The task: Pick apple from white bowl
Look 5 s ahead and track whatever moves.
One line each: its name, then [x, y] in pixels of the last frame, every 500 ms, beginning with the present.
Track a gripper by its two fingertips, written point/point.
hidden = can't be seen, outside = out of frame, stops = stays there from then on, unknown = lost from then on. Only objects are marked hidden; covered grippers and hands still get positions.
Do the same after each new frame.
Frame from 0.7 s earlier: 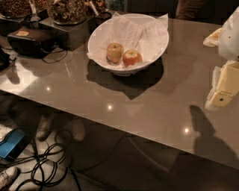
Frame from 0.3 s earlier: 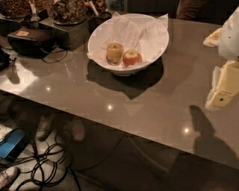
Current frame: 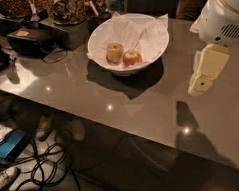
robot gripper with yellow fingers: [194, 93]/[192, 30] [170, 78]/[172, 23] [156, 69]/[162, 19] [147, 63]/[156, 17] [139, 56]/[150, 16] [132, 51]/[145, 18] [127, 49]/[141, 24] [125, 49]/[140, 31] [125, 51]/[140, 35] [124, 55]/[139, 40] [123, 58]/[139, 43]

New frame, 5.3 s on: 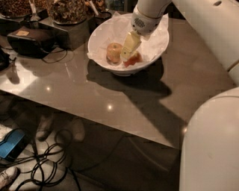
red apple: [132, 59] [132, 59] [132, 59] [132, 59] [132, 59] [132, 59] [133, 59] [132, 57] [132, 56] [129, 48] [126, 40]
robot gripper with yellow fingers: [124, 60]/[139, 45] [124, 62]/[138, 47] [124, 64]/[138, 49] [124, 65]/[138, 51] [125, 67]/[138, 53] [125, 68]/[138, 55] [127, 67]/[137, 56] [127, 65]/[136, 54] [127, 63]/[136, 52] [124, 57]/[134, 44] [122, 50]/[131, 35]

